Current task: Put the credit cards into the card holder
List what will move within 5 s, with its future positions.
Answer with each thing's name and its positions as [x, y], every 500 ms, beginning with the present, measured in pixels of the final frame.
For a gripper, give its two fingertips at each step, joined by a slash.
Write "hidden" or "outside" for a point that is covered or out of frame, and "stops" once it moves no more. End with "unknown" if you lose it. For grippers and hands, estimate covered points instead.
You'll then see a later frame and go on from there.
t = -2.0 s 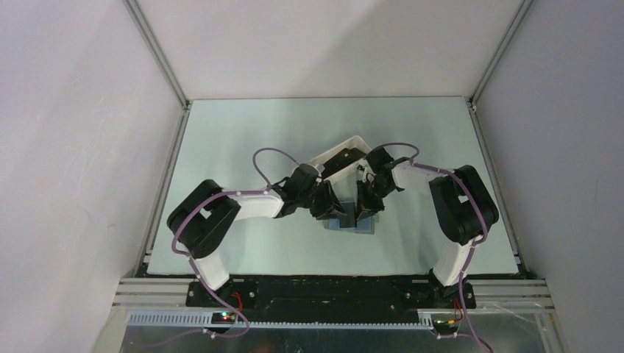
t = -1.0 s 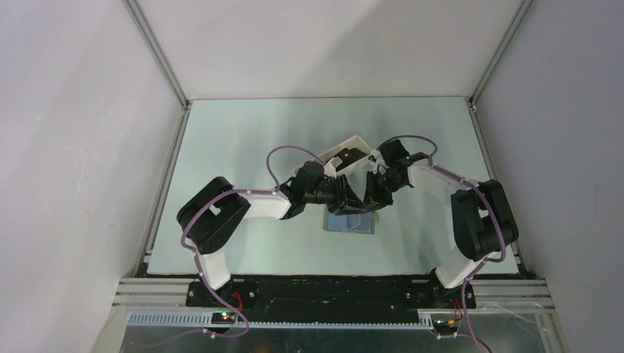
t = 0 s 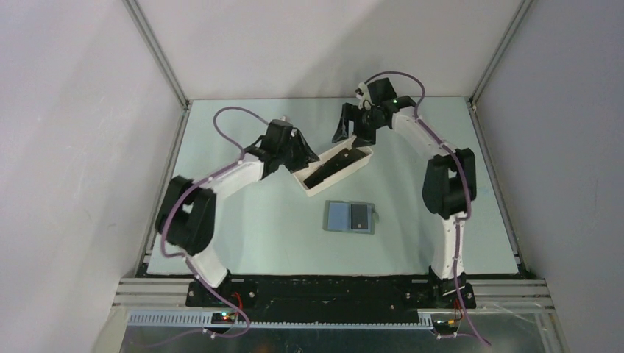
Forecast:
robot's left gripper: [309, 164]/[318, 159] [308, 176]/[308, 176] [315, 182]/[315, 182] [316, 182]/[316, 182] [322, 161]/[325, 159] [332, 165]/[333, 165] [333, 165]/[336, 163] [311, 148]/[316, 145] [290, 177]/[296, 174] [300, 179]/[301, 179] [300, 179]/[300, 179]
robot's right gripper: [334, 141]/[352, 146] [326, 160]/[340, 164] [325, 163]/[340, 167] [329, 156]/[342, 161] [342, 141]/[356, 144] [342, 155]/[351, 156] [344, 156]/[344, 156] [333, 146]/[339, 149] [318, 167]/[331, 169] [312, 169]/[323, 171] [308, 161]/[316, 165]

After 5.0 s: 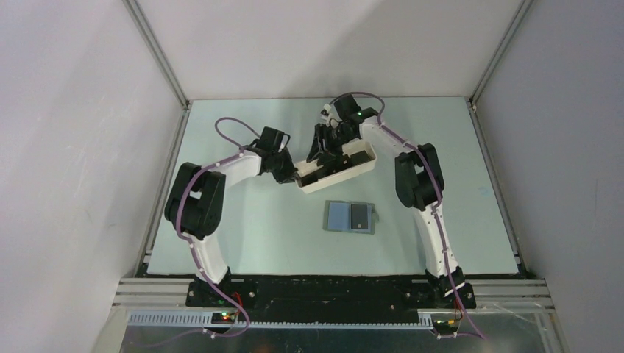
robot's right gripper: [309, 161]/[317, 165] [314, 170]/[327, 171] [314, 168]/[323, 172] [305, 166]/[308, 168] [315, 169]/[326, 171] [321, 175]/[331, 176] [319, 170]/[321, 171] [311, 174]/[313, 175] [317, 177]/[322, 178] stops

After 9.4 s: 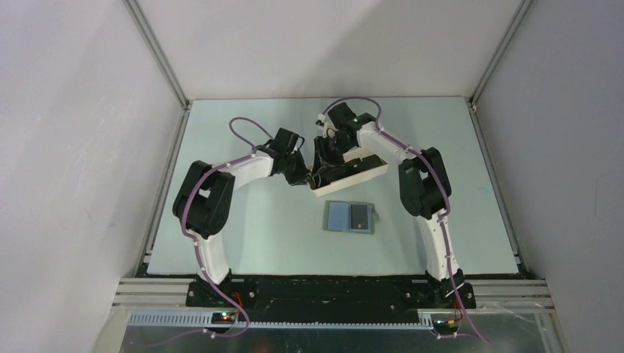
white rectangular tray: [348, 171] [352, 171] [353, 172] [356, 171] [359, 169] [362, 168] stops
black credit card: [322, 177] [326, 177] [328, 176] [329, 176] stops
robot's left gripper: [312, 182]/[312, 182] [305, 181]/[315, 176] [302, 172]/[312, 166] [302, 176]/[311, 172] [302, 177]/[311, 173] [305, 176]/[314, 172] [306, 176]/[314, 172] [306, 176]/[314, 172] [312, 169]/[321, 165] [307, 174]/[317, 170] [274, 183]/[285, 177]
robot's right gripper: [314, 176]/[320, 176] [318, 176]/[324, 177] [318, 179]/[324, 179] [320, 178]/[325, 178] [327, 175]/[332, 176] [336, 172]/[338, 172] [346, 168]/[347, 168] [350, 168]/[350, 168] [348, 167]/[361, 166] [340, 168]/[360, 166] [311, 168]/[330, 163]

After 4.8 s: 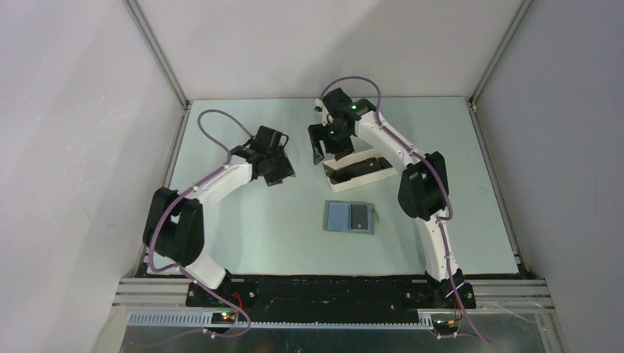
black credit card: [332, 173] [332, 173] [332, 172] [332, 168] [339, 169] [339, 198] [336, 196] [332, 179] [331, 171] [349, 170] [361, 207]
robot's left gripper: [282, 180]/[293, 175] [273, 185]/[284, 179] [273, 185]/[284, 179] [274, 184]/[285, 179] [292, 161]/[307, 161] [334, 190]/[340, 195] [345, 202]/[345, 202] [339, 182]/[339, 182] [342, 170]/[342, 170] [329, 184]/[336, 179] [311, 218]/[326, 212]
robot's right gripper: [317, 163]/[336, 159] [319, 174]/[331, 171] [325, 173]/[327, 172] [330, 167]/[330, 166] [350, 155]/[350, 155] [346, 195]/[346, 195] [345, 186]/[348, 187] [346, 169]/[352, 175] [331, 160]/[331, 160] [348, 157]/[348, 157] [363, 201]/[363, 201]

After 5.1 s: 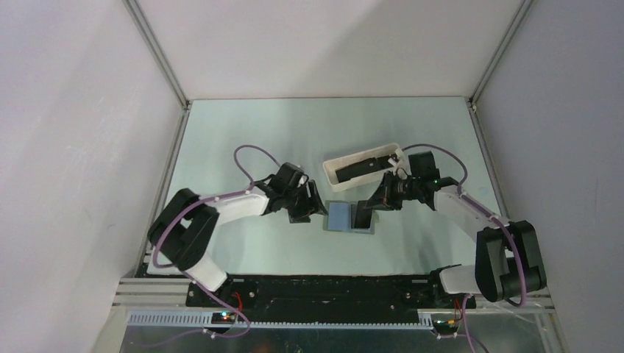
blue card holder: [349, 217] [350, 217] [350, 217] [354, 223] [355, 226] [356, 228] [356, 228] [355, 230] stops
black credit card: [359, 216] [360, 217] [361, 218] [364, 223] [366, 227] [367, 229] stops
black credit card: [363, 215] [357, 208] [352, 207] [353, 221] [356, 224] [361, 227] [362, 227] [362, 229] [362, 231] [359, 230] [356, 229]
robot's left gripper: [311, 219]/[326, 213] [322, 211]/[333, 207] [327, 209]/[333, 207] [329, 216]/[332, 216] [331, 217]/[331, 217] [333, 217]/[333, 217] [333, 217]/[333, 217] [333, 217]/[333, 217] [333, 217]/[333, 217] [333, 217]/[333, 217] [326, 223]/[326, 223]
robot's right gripper: [364, 206]/[364, 206] [360, 196]/[360, 196] [353, 200]/[353, 200] [351, 214]/[351, 214] [353, 218]/[353, 218] [357, 218]/[357, 218] [355, 219]/[355, 219] [356, 220]/[356, 220] [358, 224]/[358, 224] [348, 226]/[348, 226] [347, 219]/[347, 219]

